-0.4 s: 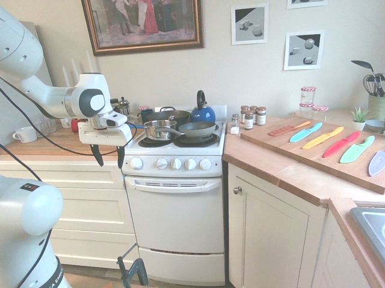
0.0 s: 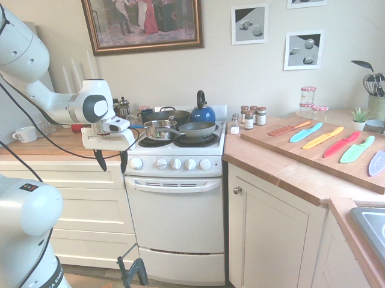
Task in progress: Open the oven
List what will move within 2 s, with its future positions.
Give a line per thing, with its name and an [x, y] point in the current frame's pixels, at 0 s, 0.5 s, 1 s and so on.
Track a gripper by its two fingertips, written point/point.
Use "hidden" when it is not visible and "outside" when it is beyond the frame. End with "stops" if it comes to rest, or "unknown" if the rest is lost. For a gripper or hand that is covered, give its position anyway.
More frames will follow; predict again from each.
robot gripper: [105, 171]/[123, 173] [128, 191]/[144, 193] [141, 183]/[155, 185] [153, 194]/[169, 195] [160, 200]/[177, 200]

